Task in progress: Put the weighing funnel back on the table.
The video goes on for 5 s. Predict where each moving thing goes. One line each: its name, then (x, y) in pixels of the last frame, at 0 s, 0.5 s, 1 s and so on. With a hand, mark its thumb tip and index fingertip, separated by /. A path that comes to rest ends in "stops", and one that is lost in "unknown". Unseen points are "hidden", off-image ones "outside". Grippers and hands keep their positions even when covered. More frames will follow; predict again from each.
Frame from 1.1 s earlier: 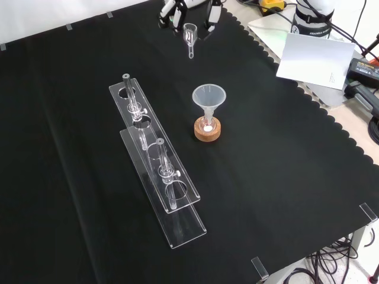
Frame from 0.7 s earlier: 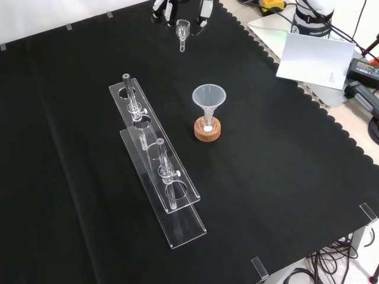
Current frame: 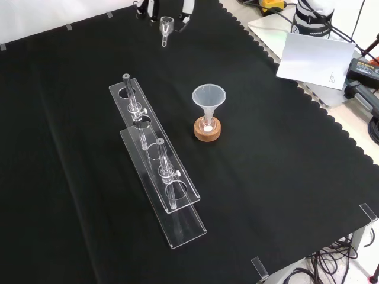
clear glass weighing funnel: (166, 28) (159, 38) (151, 44) (138, 59) (129, 58) (126, 66) (127, 82) (127, 93) (126, 99) (125, 100) (125, 102)
five-fingered robot hand: (176, 31)/(152, 25) (170, 40)/(146, 36) (161, 46)/(137, 42) (149, 60)/(125, 55) (142, 59)/(118, 54) (138, 68)/(115, 63) (139, 83)/(116, 80) (139, 93)/(116, 90) (138, 98)/(115, 95) stops

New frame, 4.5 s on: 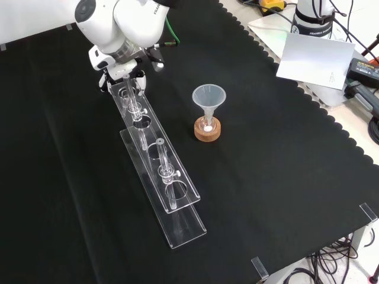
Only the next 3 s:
five-fingered robot hand: (137, 99)/(115, 96) (136, 100)/(114, 97) (136, 101)/(112, 97) (138, 97)/(108, 94) (140, 94)/(103, 90) (143, 84)/(102, 79) (144, 72)/(104, 65)

